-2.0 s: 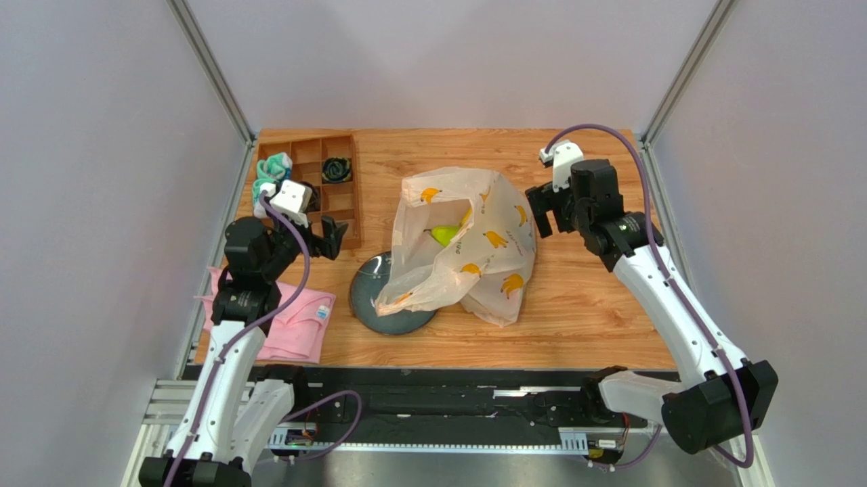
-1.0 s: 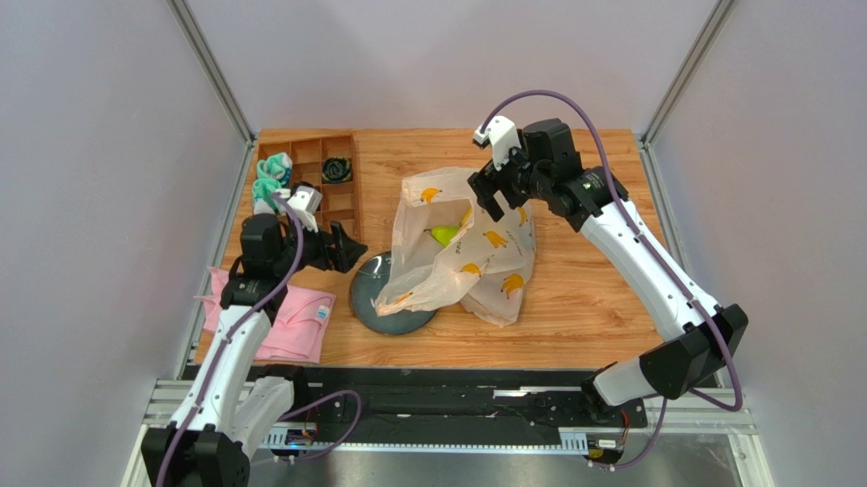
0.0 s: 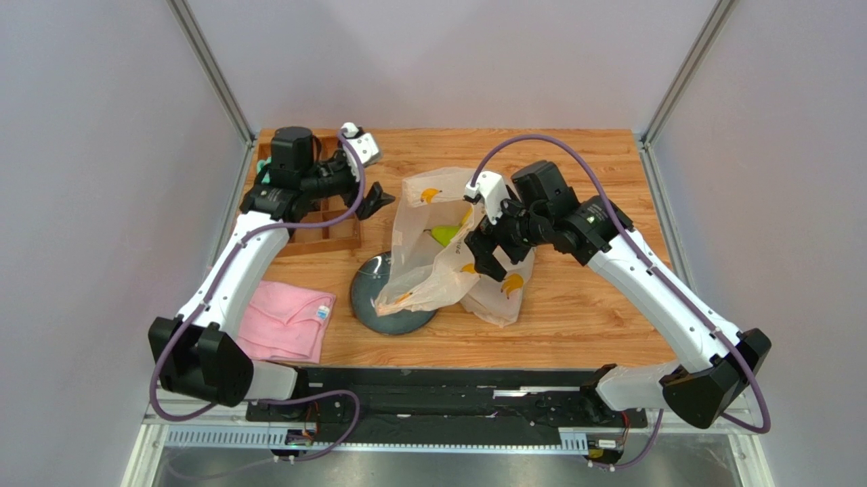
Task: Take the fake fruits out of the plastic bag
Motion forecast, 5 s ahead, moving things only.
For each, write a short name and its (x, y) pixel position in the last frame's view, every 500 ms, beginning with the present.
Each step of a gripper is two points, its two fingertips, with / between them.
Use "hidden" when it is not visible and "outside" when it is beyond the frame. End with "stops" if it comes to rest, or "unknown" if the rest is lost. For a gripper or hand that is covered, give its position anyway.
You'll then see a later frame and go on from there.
banana-print plastic bag: (461, 246) (461, 246) (464, 242) (476, 236) (438, 131) (461, 196) (466, 203) (465, 201) (462, 197) (459, 195) (457, 190)
dark blue-grey plate: (396, 292) (396, 292) (396, 292) (396, 292) (396, 292) (396, 292) (396, 292) (396, 292) (396, 293) (434, 300) (459, 306)
green pear: (446, 237) (446, 237) hidden hidden hidden (433, 218) (437, 206) stops
robot's left gripper: (379, 163)/(396, 198) (416, 178)/(422, 209) (428, 184)/(429, 185) (433, 159)/(433, 159) (409, 57)/(409, 57) (420, 182)/(420, 182) (423, 166)/(423, 166) (421, 162)/(421, 162) (420, 170)/(420, 170) stops
robot's right gripper: (477, 268)/(500, 236) (467, 270)/(475, 227) (409, 308)/(391, 268) (418, 247)/(418, 247) (503, 55)/(503, 55) (554, 252)/(554, 225) (473, 254)/(478, 211) (430, 287)/(447, 277) (427, 289)/(441, 292) (469, 297)/(469, 297) (486, 289)/(511, 295)

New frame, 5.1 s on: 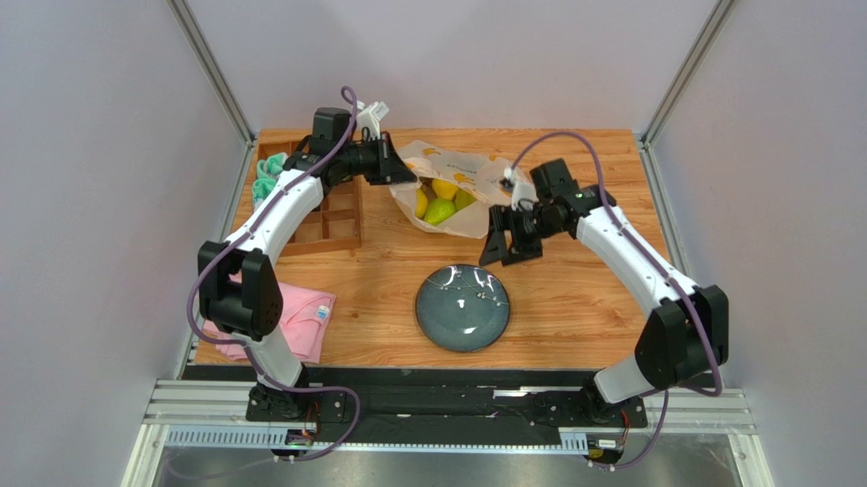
banana-print plastic bag: (457, 189) (453, 199) (436, 226) (438, 235) (428, 246) (421, 242) stops
dark blue-grey plate: (462, 307) (462, 307) (462, 307) (462, 307) (462, 307) (462, 307) (462, 307) (462, 307) (462, 307) (462, 307) (474, 320)
green pear: (439, 211) hidden hidden (421, 248) (407, 267) (405, 267) (398, 263) (414, 227) (509, 230) (508, 295) (486, 278)
yellow mango: (420, 203) (416, 207) (399, 235) (401, 244) (389, 252) (384, 252) (381, 249) stops
yellow lemon: (444, 188) (436, 197) (423, 216) hidden hidden hidden hidden hidden (417, 235) stops
brown longan bunch: (427, 188) (416, 193) (402, 222) hidden hidden hidden hidden hidden hidden hidden hidden
yellow-green starfruit: (463, 200) hidden hidden hidden (444, 258) (436, 262) (436, 255) stops
robot's left gripper: (418, 178)/(418, 178) (404, 188)/(404, 188) (381, 233)/(381, 233) (385, 230)/(385, 230) (372, 241)/(372, 241) (371, 247)/(371, 247) (371, 246)/(371, 246) (371, 235)/(371, 235) (371, 233)/(371, 233) (367, 235)/(367, 235) (360, 237)/(360, 237)
robot's right gripper: (481, 264)/(502, 264) (452, 230)/(459, 225) (435, 245)/(442, 239) (425, 251)/(429, 247) (418, 286)/(426, 276) (403, 269)/(431, 247) (405, 269)/(421, 253) (419, 238)/(432, 217) (528, 249)/(551, 240) (502, 300)/(523, 295) (474, 284)/(503, 278)

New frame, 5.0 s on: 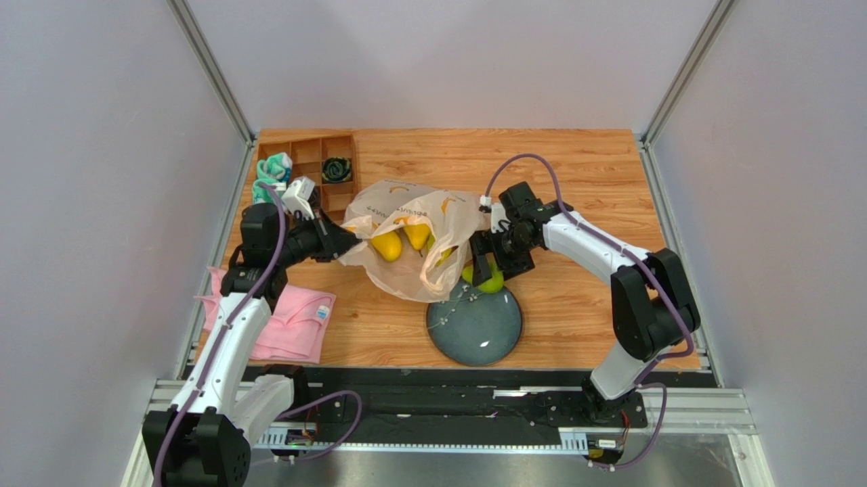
green pear: (485, 277) (478, 307) (484, 295) (477, 295) (483, 297) (478, 296) (479, 297) (477, 295) (478, 296) (467, 298) (456, 314)
yellow mango: (386, 245) (386, 246) (386, 245) (383, 246) (387, 258) (382, 260) (397, 231) (497, 222) (525, 289) (499, 295) (489, 306)
robot's left gripper: (360, 237)/(360, 237) (362, 238)/(362, 238) (360, 232)/(360, 232) (360, 238)/(360, 238) (360, 263)/(360, 263) (359, 271)/(359, 271) (358, 228)/(358, 228) stops
robot's right gripper: (474, 284)/(503, 278) (480, 229)/(509, 207) (402, 240)/(415, 224) (389, 261)/(409, 246) (370, 265)/(397, 244) (375, 271)/(389, 258) (402, 254)/(410, 234) (493, 248)/(508, 229) (518, 302)/(537, 296) (490, 306)/(508, 301) (482, 304)/(511, 295)

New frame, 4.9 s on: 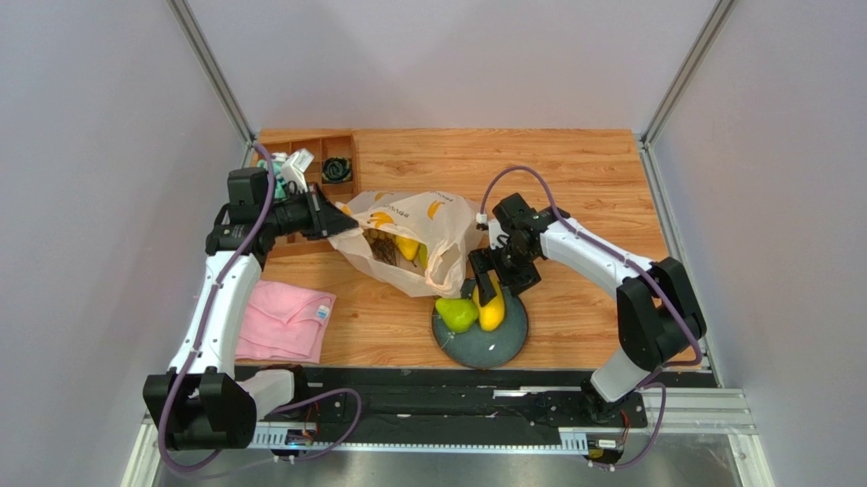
dark red apple: hidden hidden hidden hidden hidden hidden (453, 249) (428, 228) (464, 343) hidden (478, 337)
robot's left gripper: (357, 222)/(357, 222) (361, 222)/(361, 222) (359, 229)/(359, 229) (357, 280)/(357, 280) (362, 262)/(362, 262) (367, 245)/(367, 245) (368, 238)/(368, 238) (374, 231)/(374, 231) (376, 218)/(376, 218) stops
robot's right gripper: (482, 304)/(511, 295) (426, 216)/(439, 198) (416, 259)/(423, 251) (438, 252)/(465, 233) (444, 246)/(475, 225) (460, 253)/(486, 236) (448, 251)/(471, 235) (424, 240)/(442, 218) (472, 352)/(463, 318) (480, 358)/(466, 325) (452, 306)/(451, 258)

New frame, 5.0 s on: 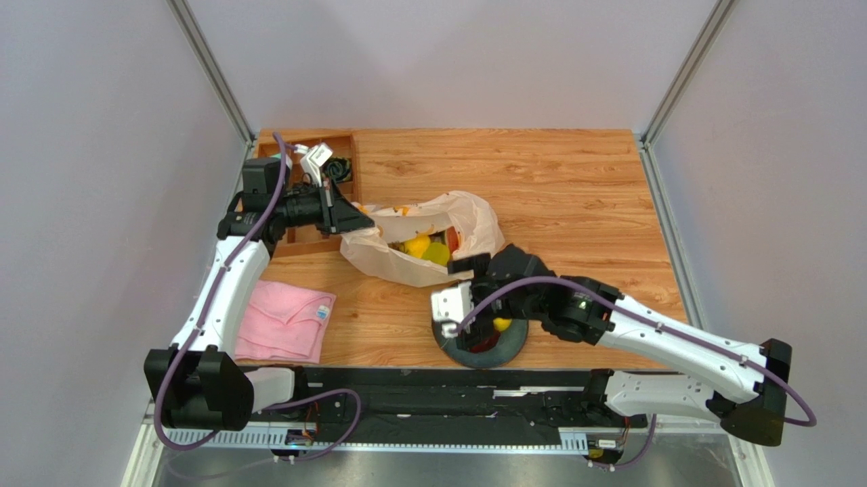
banana-print plastic bag: (424, 239) (422, 248) (420, 195) (428, 258) (418, 253) (413, 258) (402, 258) (403, 258) (403, 257) (405, 252) (406, 250)
yellow lemon: (419, 246) (420, 253) hidden (408, 256) (409, 250) (415, 267) (403, 262) (400, 257) (392, 251) (408, 238) (458, 254)
brown longan bunch: (398, 248) (398, 257) hidden (387, 264) (384, 252) (389, 263) (384, 275) (386, 277) (391, 282) (410, 286) (460, 301)
yellow-green starfruit: (436, 254) (434, 257) hidden (425, 265) (419, 266) hidden (411, 278) (407, 277) (400, 275) (406, 269) (409, 281)
robot's left gripper: (375, 222)/(375, 222) (375, 237)/(375, 237) (370, 156)/(370, 156) (375, 266)/(375, 266) (368, 250)/(368, 250) (364, 272)/(364, 272) (360, 303)/(360, 303) (362, 294)/(362, 294) (366, 270)/(366, 270) (365, 262)/(365, 262) (362, 259)/(362, 259)
robot's right gripper: (455, 316)/(451, 268) (459, 230)/(478, 194) (480, 139)/(480, 139) (490, 252)/(498, 238) (433, 275)/(435, 269) (404, 275)/(428, 259) (395, 262)/(424, 248) (398, 260)/(420, 248) (380, 252)/(396, 232) (400, 250)/(410, 220) (452, 264)/(463, 234)

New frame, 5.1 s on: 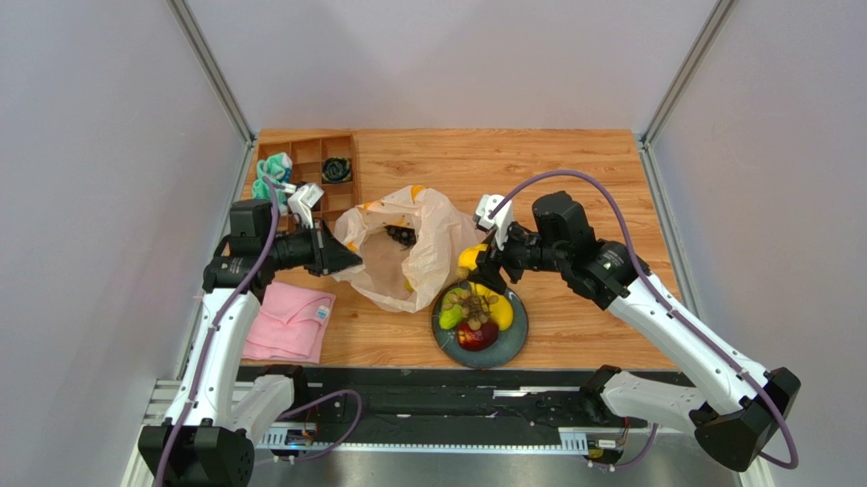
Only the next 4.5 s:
yellow lemon: (473, 258) (425, 246) (393, 253) (396, 271) (387, 251) (385, 249) (385, 250) (381, 252) (376, 253) (373, 253)
brown longan bunch: (474, 306) (430, 295) (393, 288) (393, 295) stops
yellow-green starfruit: (410, 284) (404, 270) (398, 260) hidden hidden hidden hidden hidden hidden hidden
robot's left gripper: (361, 258)/(361, 258) (359, 258)/(359, 258) (349, 270)/(349, 270) stops
robot's right gripper: (468, 276)/(480, 248) (427, 230)/(438, 199) (387, 275)/(399, 252) (386, 284)/(408, 260) (388, 260)/(416, 255) (371, 231)/(401, 224) (378, 246)/(401, 232) (376, 247)/(393, 235) (370, 248)/(383, 239) (369, 238)/(372, 235)

